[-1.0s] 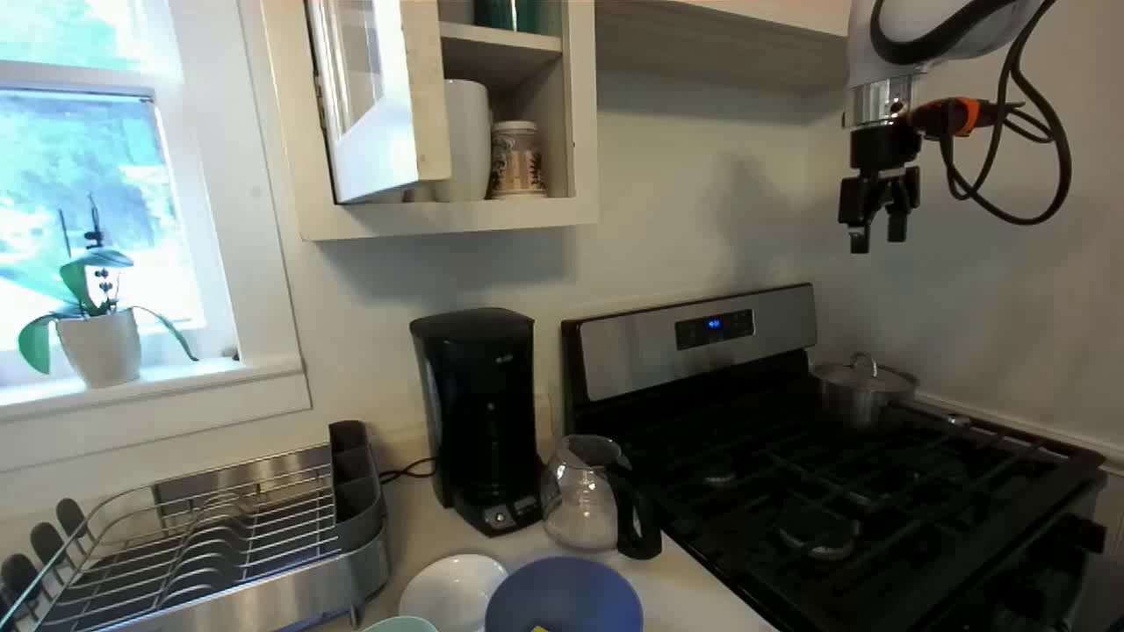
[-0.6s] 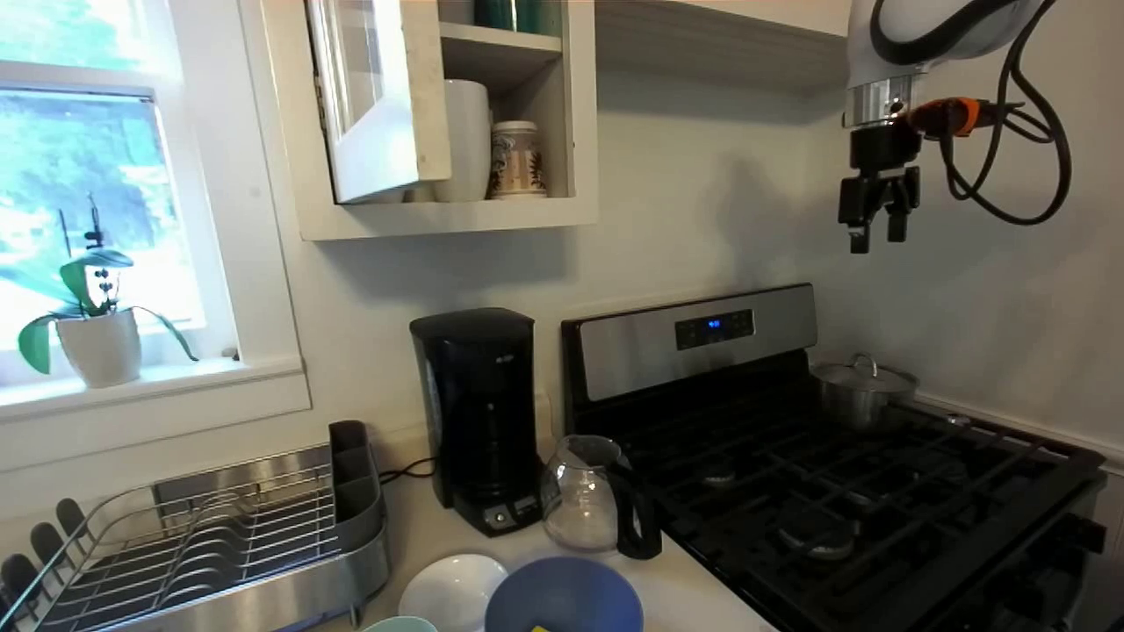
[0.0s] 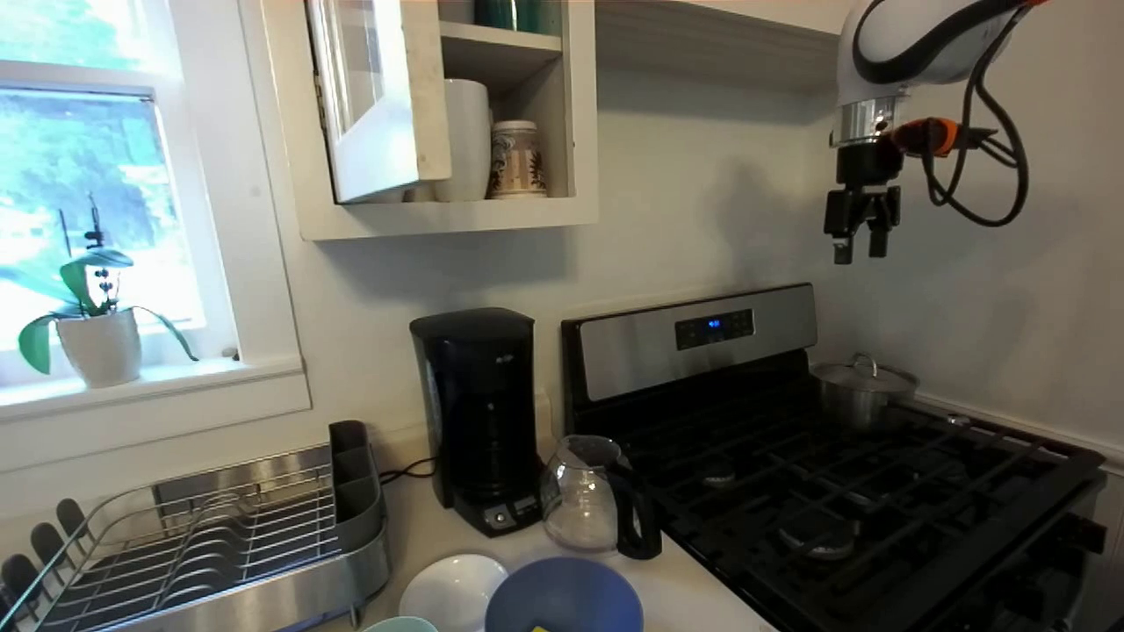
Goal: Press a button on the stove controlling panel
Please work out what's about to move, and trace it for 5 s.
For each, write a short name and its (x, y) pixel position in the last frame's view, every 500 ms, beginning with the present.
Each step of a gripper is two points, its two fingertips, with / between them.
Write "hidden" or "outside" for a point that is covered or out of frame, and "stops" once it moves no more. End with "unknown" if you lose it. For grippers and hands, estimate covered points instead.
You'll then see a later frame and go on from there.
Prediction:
gripper: (878, 256)/(845, 264) (823, 294)/(791, 288) (786, 311)/(753, 295) (784, 313)/(751, 297) (770, 330)/(743, 317) (743, 337)/(735, 332) (732, 337)/(732, 337) stops

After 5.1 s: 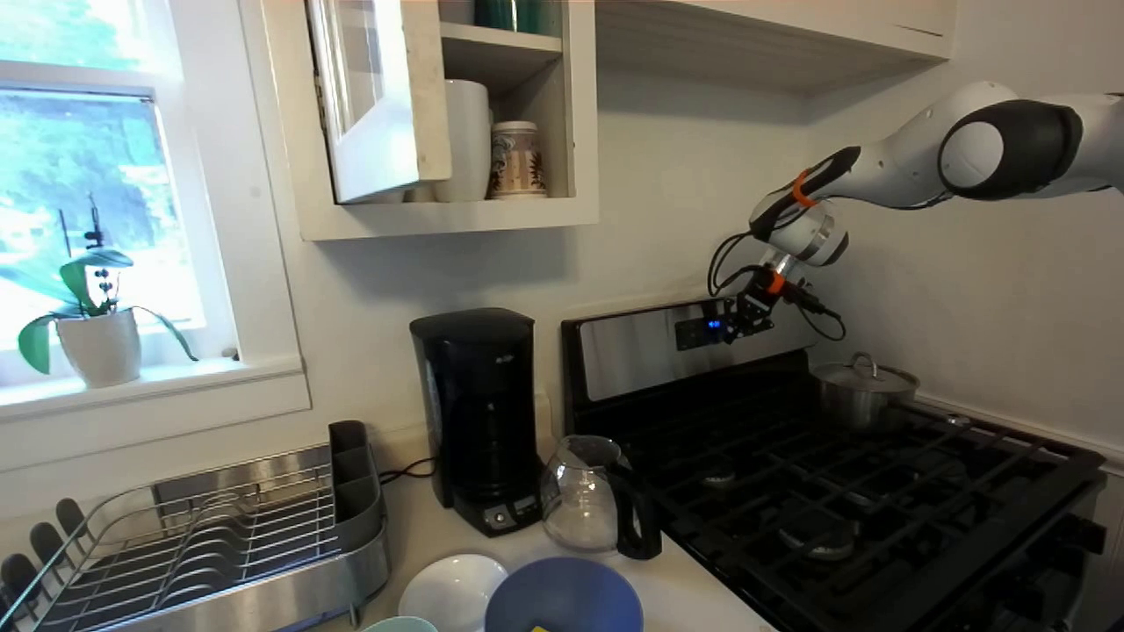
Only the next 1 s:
gripper: (729, 344)/(729, 344) (760, 328)/(759, 328) (801, 283)/(785, 281)

